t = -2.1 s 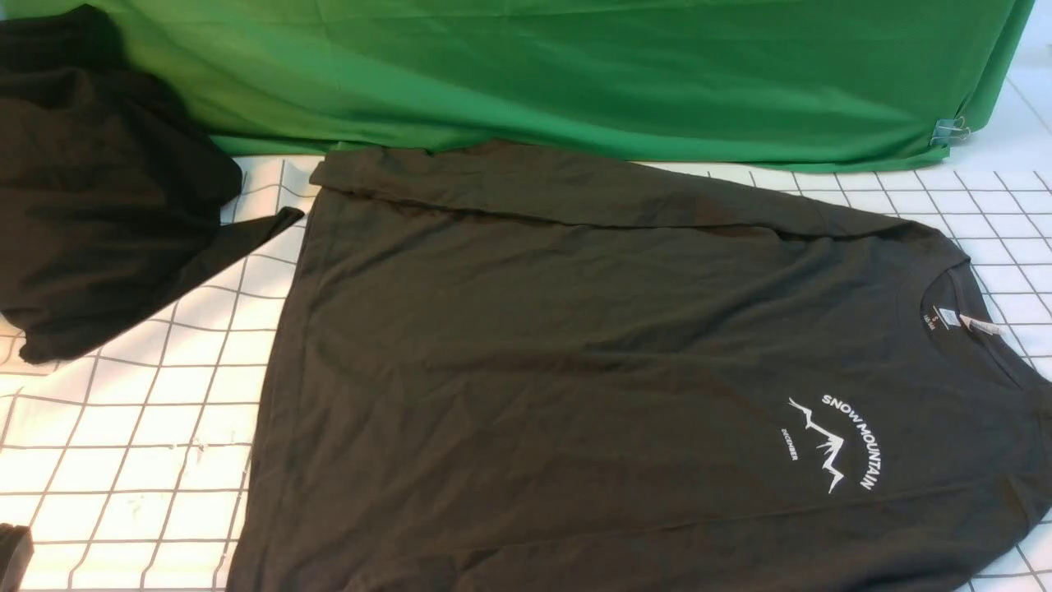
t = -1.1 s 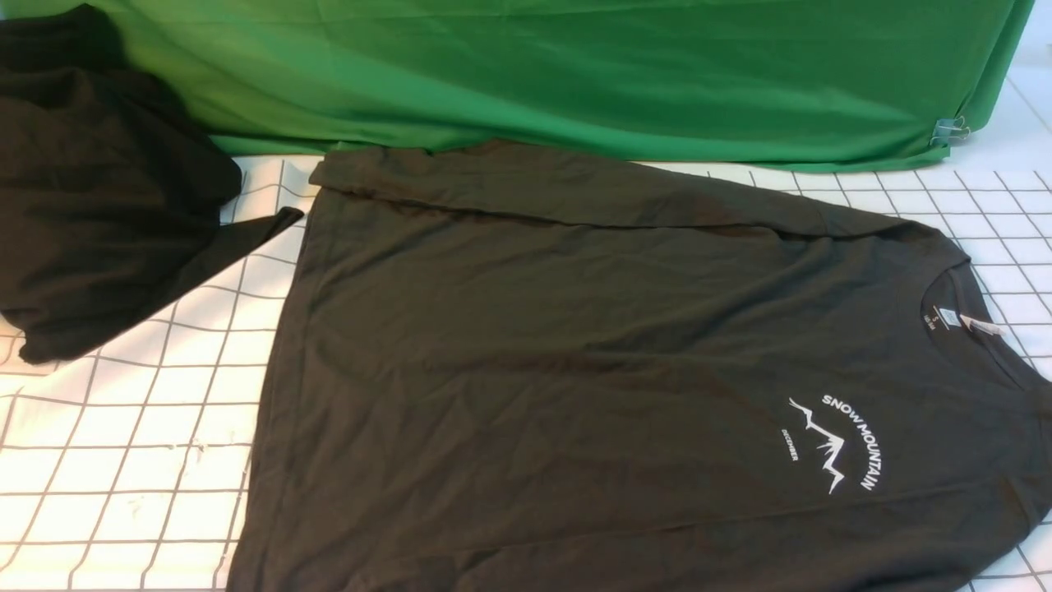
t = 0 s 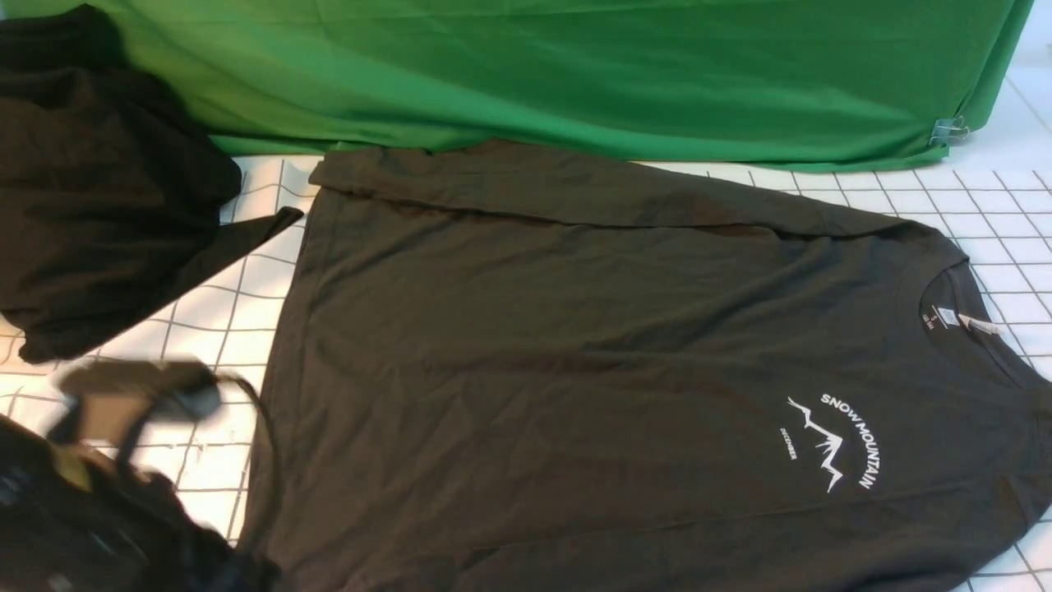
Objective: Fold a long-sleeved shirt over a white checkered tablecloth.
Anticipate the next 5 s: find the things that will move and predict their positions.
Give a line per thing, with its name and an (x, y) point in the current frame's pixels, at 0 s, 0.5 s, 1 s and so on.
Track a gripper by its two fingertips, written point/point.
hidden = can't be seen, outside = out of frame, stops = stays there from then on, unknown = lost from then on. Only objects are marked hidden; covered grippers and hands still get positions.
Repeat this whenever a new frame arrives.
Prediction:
dark long-sleeved shirt: (616, 386) (616, 386) (615, 386) (614, 385) (600, 375) stops
robot's left gripper: outside outside outside (338, 521)/(341, 522) (331, 236)/(334, 237) (333, 263)/(339, 266) (287, 148)/(350, 159) (288, 141)/(335, 138) (314, 171)/(355, 163) (325, 168)/(333, 167) (312, 128)/(317, 127)
robot's right gripper: outside (947, 466)/(948, 466) (933, 447)/(935, 447) (930, 437)/(934, 435) (924, 410)/(929, 408) (923, 411)/(930, 407) (923, 417)/(931, 413) (923, 426)/(933, 421) (926, 441)/(936, 436) stops

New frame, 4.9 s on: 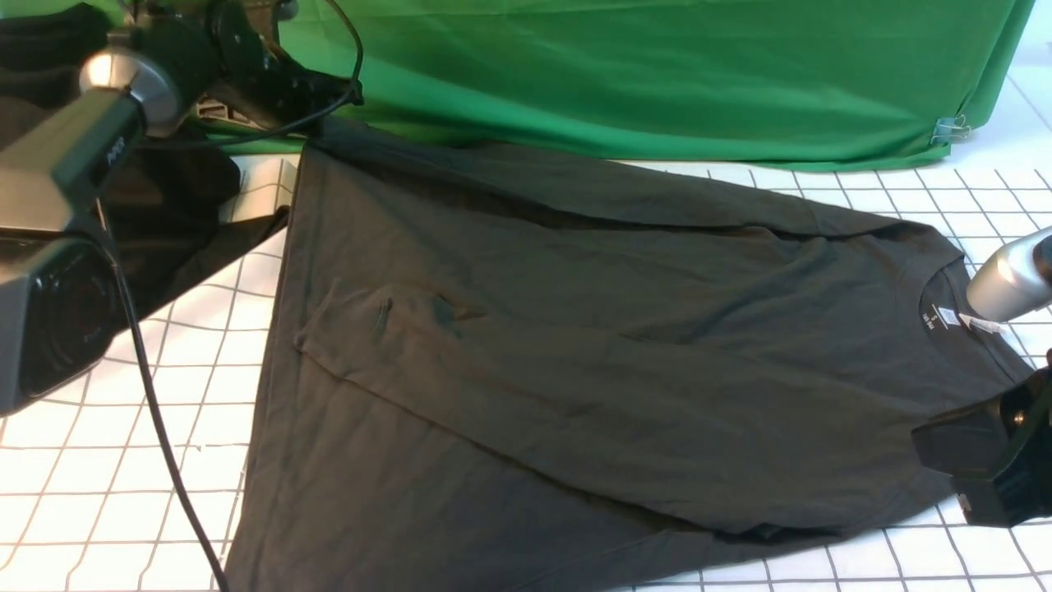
robot's left gripper: (313, 123)/(316, 123) (304, 155)/(333, 153) (282, 166)/(311, 163) (302, 176)/(330, 173) (308, 185)/(335, 180) (316, 179)/(323, 177) (315, 158)/(317, 157) (318, 129)/(320, 129) (282, 275)/(284, 275) (295, 383)/(297, 383) (230, 436)/(297, 439)
robot's right gripper: (926, 444)/(937, 439) (925, 444)/(937, 439) (925, 441)/(937, 436) (925, 441)/(936, 435) (924, 441)/(937, 435) (924, 441)/(937, 435) (923, 435)/(936, 430) (927, 379)/(941, 373) (935, 374)/(951, 367) stops

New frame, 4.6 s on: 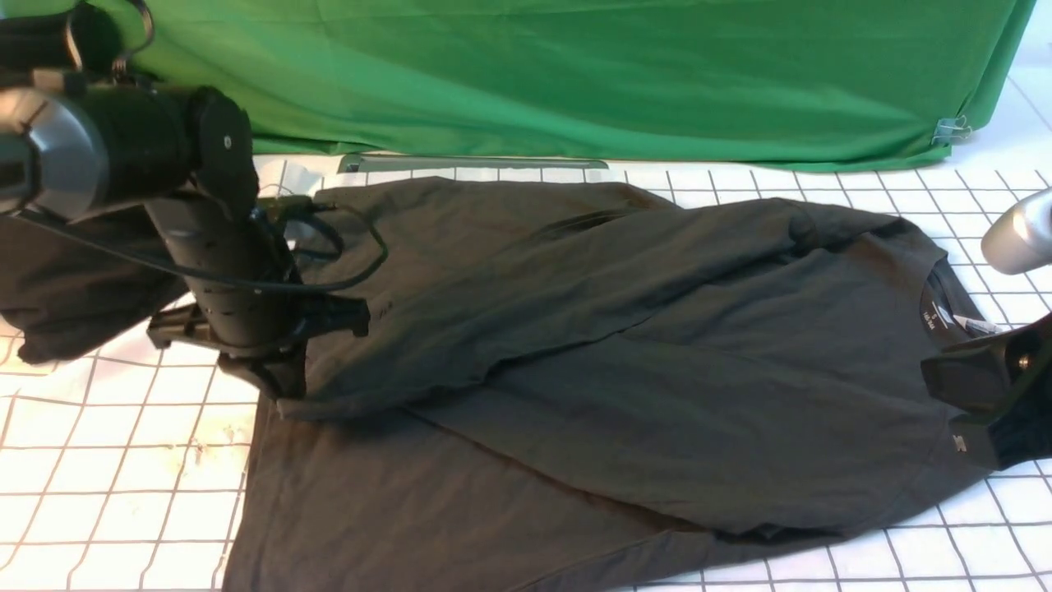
dark long-sleeved shirt: (592, 385) (592, 385) (592, 385) (592, 385) (592, 394) (597, 408) (604, 422) (602, 370) (600, 332) stops
robot's left gripper: (290, 395)/(295, 394) (215, 454)/(289, 458) outside outside outside outside outside (171, 292)/(175, 292) (266, 226)/(268, 225) stops
robot's right gripper: (935, 374)/(951, 367) (929, 374)/(946, 368) (900, 400)/(918, 393) (928, 467)/(946, 455) (813, 541)/(854, 503) (822, 549)/(836, 536) (942, 586)/(944, 584) (894, 364)/(897, 363) (784, 253)/(786, 252) (785, 255)/(836, 232) (938, 299)/(986, 298)

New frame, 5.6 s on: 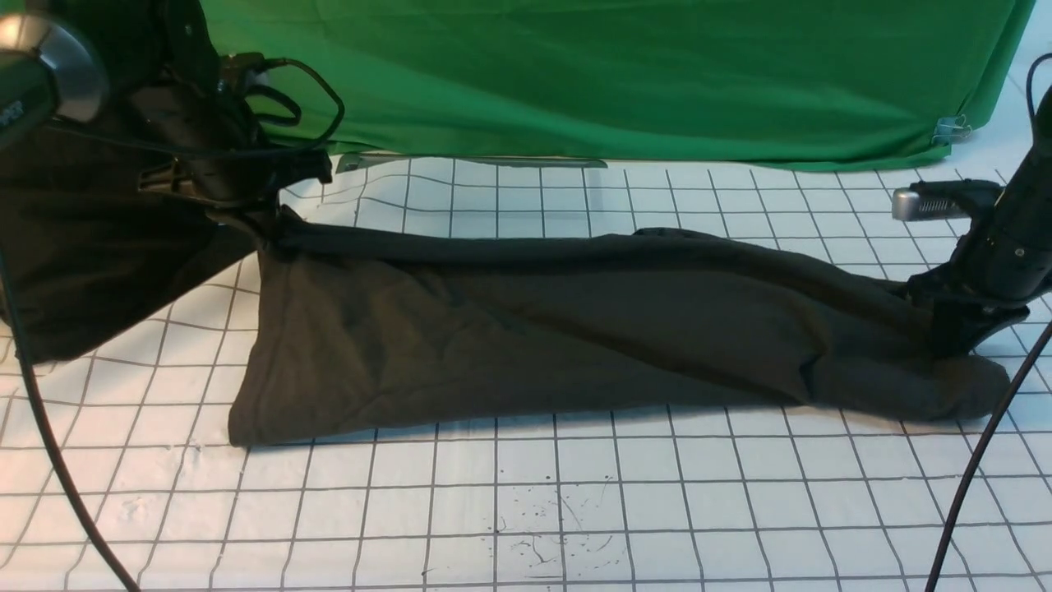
dark long-sleeved shirt: (595, 331) (603, 328) (600, 317) (598, 322) (598, 324) (607, 329) (613, 332) (613, 332) (619, 332) (648, 332) (677, 332)
robot's left gripper: (271, 231)/(274, 231) (274, 230)/(276, 230) (280, 210)/(282, 209) (205, 179)/(262, 178) (347, 312)/(348, 312) (353, 369)/(353, 369) (348, 366)/(348, 366) (317, 255)/(317, 255) (399, 259)/(399, 259) (363, 216)/(363, 215) (257, 93)/(258, 93)
robot's right gripper: (935, 353)/(946, 352) (974, 276)/(979, 275) (959, 238)/(988, 230) (968, 227)/(995, 222) (1009, 312)/outside (988, 352)/(1004, 353) (1033, 363)/outside (988, 295)/outside (957, 313)/(1032, 319) (944, 344)/(1012, 351) outside

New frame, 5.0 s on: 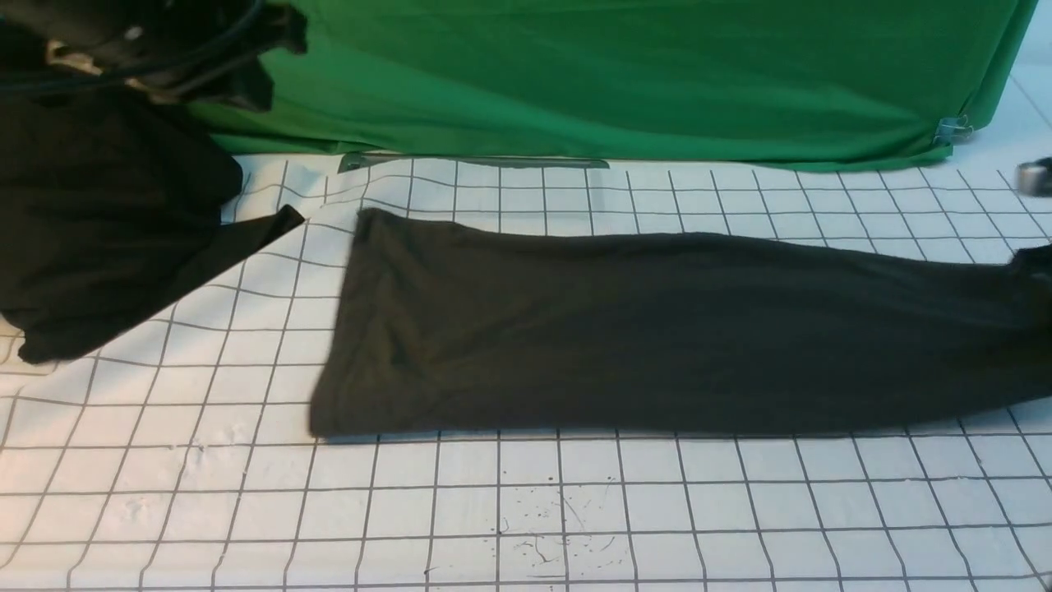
dark long-sleeved shirt: (677, 332) (674, 323) (631, 327) (576, 334) (565, 334) stops
robot's left gripper: (257, 93)/(258, 93) (190, 121)/(190, 121) (193, 134)/(194, 134) (194, 145)/(195, 145) (262, 172)/(263, 172) (468, 292)/(468, 292) (407, 317)/(407, 317) (129, 98)/(130, 98) (17, 517)/(18, 517) outside outside
robot's right gripper: outside (1028, 179)/(1033, 179) (592, 208)/(596, 207) (404, 301)/(430, 301) (679, 160)/(697, 152) (725, 298)/(725, 298) (723, 343)/(723, 343) outside outside outside outside

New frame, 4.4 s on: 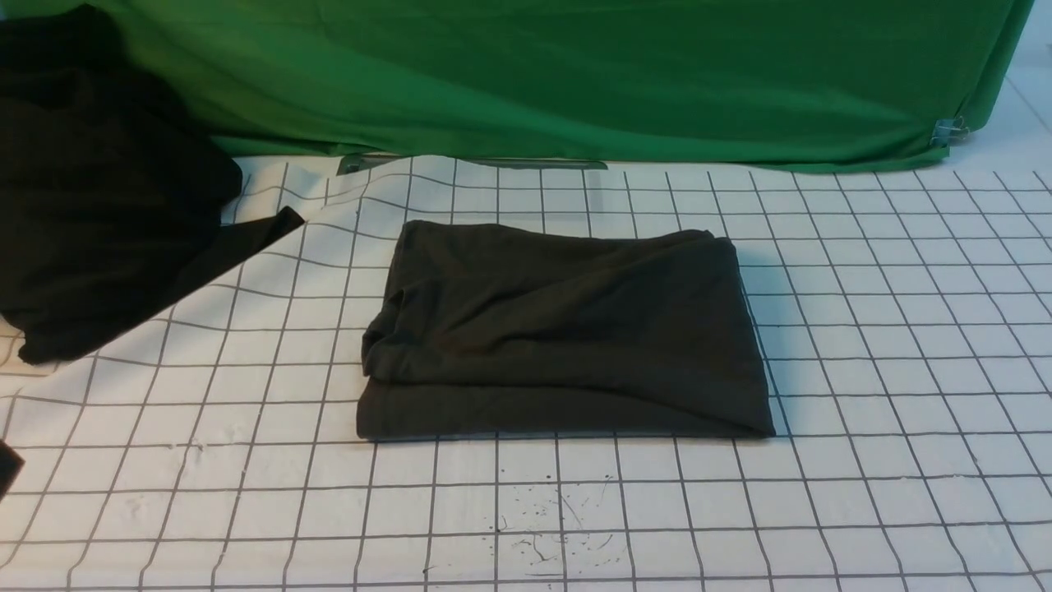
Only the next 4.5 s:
robot's left gripper: outside outside outside (26, 538)/(27, 538) (42, 539)/(43, 540) stops

